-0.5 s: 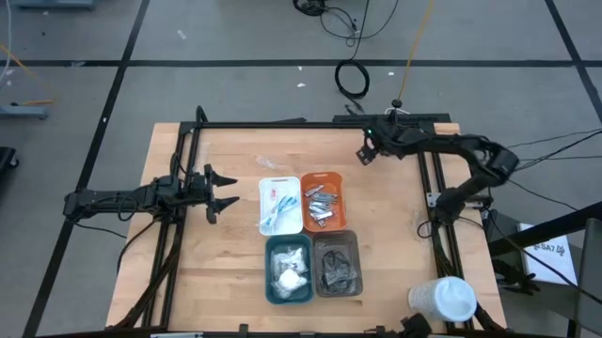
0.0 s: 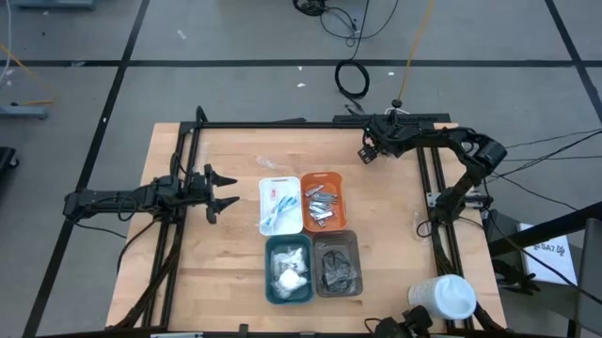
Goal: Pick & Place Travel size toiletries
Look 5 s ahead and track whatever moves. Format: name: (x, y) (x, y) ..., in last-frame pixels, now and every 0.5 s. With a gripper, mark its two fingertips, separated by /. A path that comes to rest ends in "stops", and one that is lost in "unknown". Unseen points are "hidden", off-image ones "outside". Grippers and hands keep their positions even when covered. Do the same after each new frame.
black item in clear plastic packet: (385, 152) hidden hidden hidden hidden (337, 256) (336, 255) stops
robot's right gripper: (371, 148)/(383, 141) (375, 147)/(379, 145) (375, 148)/(375, 148) (356, 147)/(356, 147) (341, 186)/(341, 186) (347, 254)/(347, 254) (345, 264)/(344, 263) (344, 261)/(338, 251) (345, 255)/(338, 241) (372, 214)/(368, 200) (387, 173)/(392, 162)

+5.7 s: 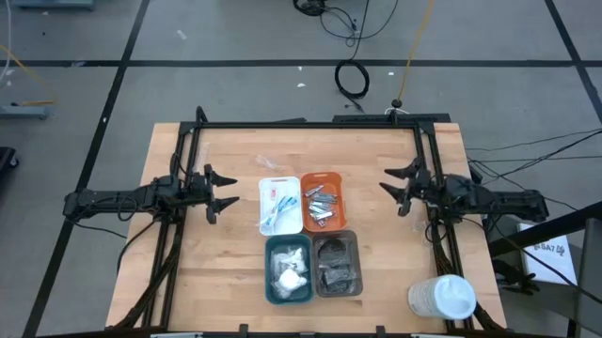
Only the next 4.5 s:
robot's right gripper: (380, 182)/(384, 171) (374, 192)/(377, 180) stops

